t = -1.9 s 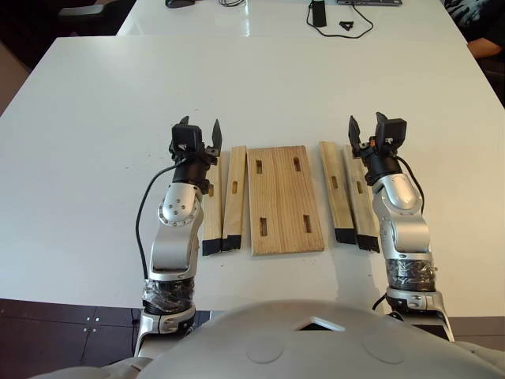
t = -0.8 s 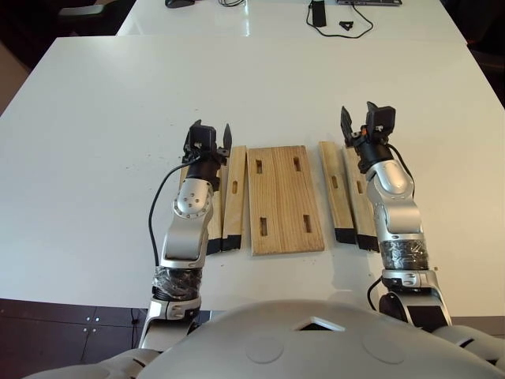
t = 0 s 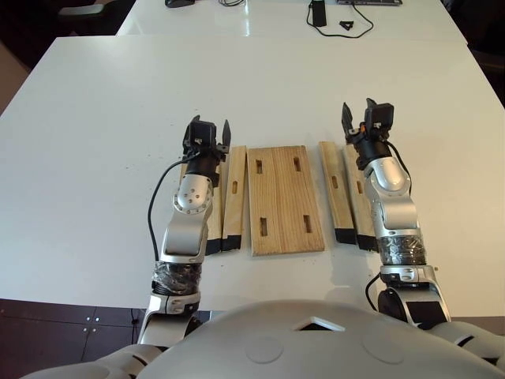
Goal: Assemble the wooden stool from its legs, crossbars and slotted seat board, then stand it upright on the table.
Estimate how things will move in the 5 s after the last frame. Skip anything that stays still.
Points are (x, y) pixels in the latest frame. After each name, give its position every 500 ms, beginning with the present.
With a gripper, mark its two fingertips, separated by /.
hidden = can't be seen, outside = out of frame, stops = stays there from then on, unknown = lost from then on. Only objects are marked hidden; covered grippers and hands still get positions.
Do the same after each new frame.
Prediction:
short wooden crossbar with taped tip: (185, 183) (185, 183) (185, 183) (177, 182) (246, 107) (279, 108) (298, 133) (318, 149) (348, 135) (360, 147) (369, 165)
left gripper: (199, 115)/(226, 118) (167, 163)/(197, 164) (160, 187)/(190, 189) (164, 188)/(181, 190) (227, 124)/(244, 132) (257, 125)/(271, 138) (274, 147)/(284, 162) (287, 162)/(295, 181) (283, 151)/(293, 172) (281, 153)/(292, 174) (280, 158)/(291, 178)
right gripper: (345, 102)/(367, 98) (363, 122)/(386, 120) (368, 123)/(392, 122) (365, 123)/(390, 122) (332, 111)/(345, 101) (320, 123)/(327, 108) (316, 142)/(317, 125) (318, 154)/(316, 135) (347, 138)/(348, 121) (360, 151)/(361, 134) (369, 170)/(368, 154)

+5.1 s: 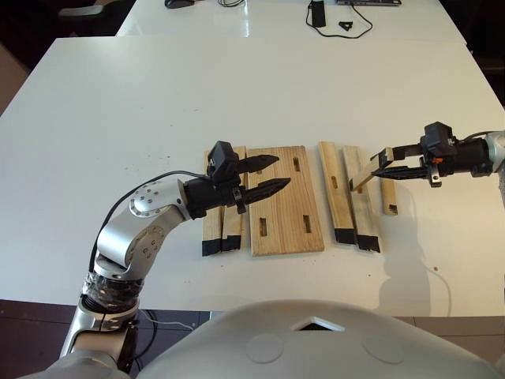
short wooden crossbar with taped tip: (371, 169) (375, 166) (377, 168) (374, 178) (374, 180) (377, 181) (374, 181) stops
left gripper: (279, 159)/(291, 179) (279, 159)/(291, 179) (280, 160)/(292, 180) (281, 162)/(292, 182) (282, 166)/(293, 186) (283, 169)/(294, 190) (282, 168)/(294, 189) (282, 167)/(294, 188) (282, 167)/(294, 188) (285, 169)/(297, 189) (279, 171)/(290, 190)
right gripper: (371, 174)/(370, 158) (375, 169)/(374, 153) (376, 171)/(376, 156) (373, 183)/(371, 168) (371, 186)/(369, 172) (375, 185)/(373, 169) (372, 179)/(370, 158) (366, 171)/(365, 147) (346, 159)/(346, 132) (328, 169)/(331, 143) (353, 184)/(347, 153)

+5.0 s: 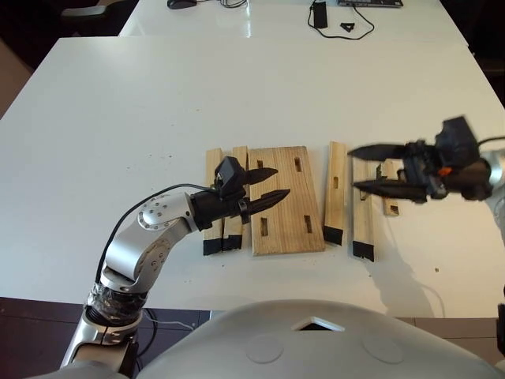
short wooden crossbar with taped tip: (372, 181) (373, 168) (373, 158) (373, 156) (373, 156) (375, 150) (391, 114) (405, 76) (386, 94) (375, 117) (366, 118)
slotted wooden leg with taped end: (362, 205) (363, 192) (365, 182) (365, 180) (365, 180) (363, 173) (353, 137) (330, 101) (307, 123) (296, 142) (287, 144)
short wooden crossbar with black patch: (389, 187) (388, 187) (389, 187) (389, 187) (390, 187) (397, 185) (402, 184) stops
left gripper: (279, 171)/(290, 190) (275, 173)/(287, 191) (271, 176)/(285, 193) (267, 180)/(282, 196) (268, 182)/(282, 198) (268, 181)/(282, 197) (270, 160)/(287, 178) (282, 126)/(300, 149) (304, 117)/(319, 146) (311, 125)/(321, 152) (302, 126)/(310, 149)
right gripper: (353, 184)/(347, 153) (362, 228)/(358, 205) (371, 198)/(377, 178) (360, 191)/(375, 173) (357, 198)/(375, 181) (356, 188)/(375, 175) (351, 160)/(370, 147) (340, 140)/(355, 119) (328, 163)/(335, 137) (320, 182)/(326, 155) (323, 191)/(327, 161)

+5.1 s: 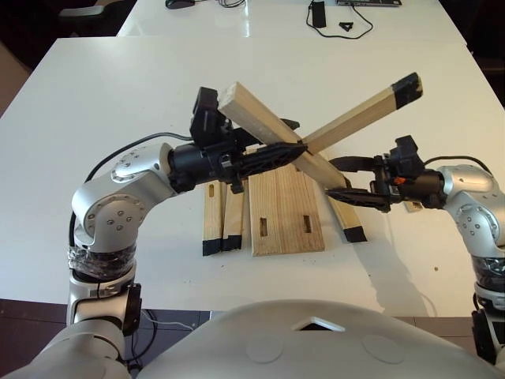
short wooden crossbar with taped tip: (363, 115) (294, 151) (290, 196) (287, 202) (292, 208) (294, 208) (290, 197) stops
slotted wooden leg with taped end: (212, 201) (212, 201) (212, 201) (212, 201) (213, 201) (214, 202) (213, 202) (212, 201) (208, 198) (199, 190) (198, 187)
slotted wooden seat board: (282, 201) (282, 201) (282, 201) (283, 200) (284, 199) (284, 195) (282, 189) (280, 185) stops
slotted wooden leg with taped end: (285, 142) (229, 162) (226, 201) (227, 203) (234, 206) (238, 204) (237, 192) stops
left gripper: (300, 124)/(308, 147) (245, 149)/(253, 174) (245, 189)/(252, 216) (245, 191)/(250, 218) (253, 194)/(256, 222) (257, 194)/(259, 221) (245, 180)/(250, 208) (222, 186)/(233, 215) (200, 205)/(216, 226) (178, 200)/(193, 219) (179, 196)/(196, 208)
right gripper: (324, 192)/(328, 161) (348, 180)/(355, 159) (351, 181)/(358, 160) (345, 187)/(353, 167) (341, 186)/(350, 166) (337, 185)/(347, 165) (332, 184)/(342, 165) (334, 185)/(346, 167) (340, 188)/(352, 172) stops

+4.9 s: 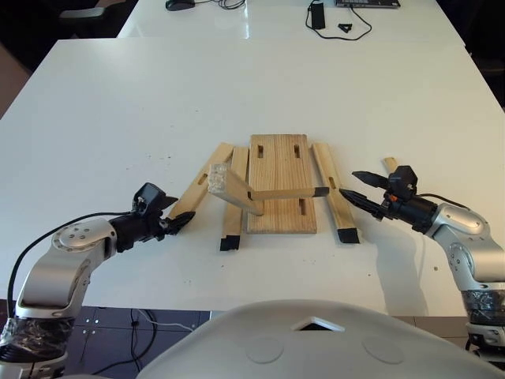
slotted wooden leg with taped end: (198, 189) (196, 178) (252, 139) (307, 99) (363, 59) (374, 51) (386, 43) (392, 73) (369, 146) (358, 177) (355, 179)
left gripper: (178, 198)/(196, 212) (182, 187)/(196, 195) (214, 156)/(230, 175) (245, 124)/(264, 155) (276, 93)/(297, 134) (276, 76)/(294, 118) (275, 58)/(291, 103) (248, 69)/(263, 106) (224, 156)/(233, 185) (222, 191)/(229, 216) (234, 191)/(241, 216)
right gripper: (339, 189)/(352, 173) (335, 187)/(349, 171) (345, 158)/(361, 135) (355, 129)/(374, 99) (365, 100)/(387, 63) (366, 81)/(379, 45) (367, 61)/(372, 26) (366, 92)/(370, 61) (346, 166)/(347, 138) (337, 197)/(336, 171) (334, 199)/(332, 174)

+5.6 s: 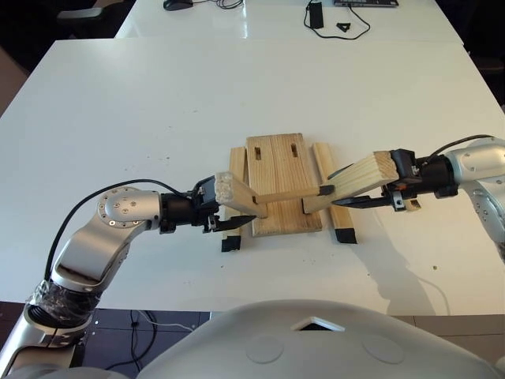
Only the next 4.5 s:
short wooden crossbar with taped tip: (294, 194) (292, 191) (289, 189) (287, 189) (285, 187) (284, 186) stops
slotted wooden leg with taped end: (351, 182) (347, 178) (345, 176) (342, 174) (340, 172) (338, 170) (338, 170) (338, 170) (339, 169) (339, 166)
slotted wooden seat board: (281, 185) (278, 183) (276, 182) (274, 181) (272, 179) stops
slotted wooden leg with taped end: (240, 196) (239, 192) (237, 192) (235, 191) (233, 189) (231, 188) (231, 188) (231, 188) (232, 187) (234, 184)
left gripper: (249, 192)/(256, 216) (237, 176)/(243, 205) (257, 137)/(261, 167) (284, 130)/(288, 158) (298, 150)/(299, 177) (310, 161)/(310, 186) (314, 141)/(318, 166) (284, 143)/(291, 167) (215, 143)/(225, 174) (235, 168)/(242, 204)
right gripper: (331, 202)/(327, 178) (329, 198)/(324, 174) (327, 196)/(322, 172) (325, 194)/(319, 170) (322, 191)/(317, 168) (320, 189)/(315, 167) stops

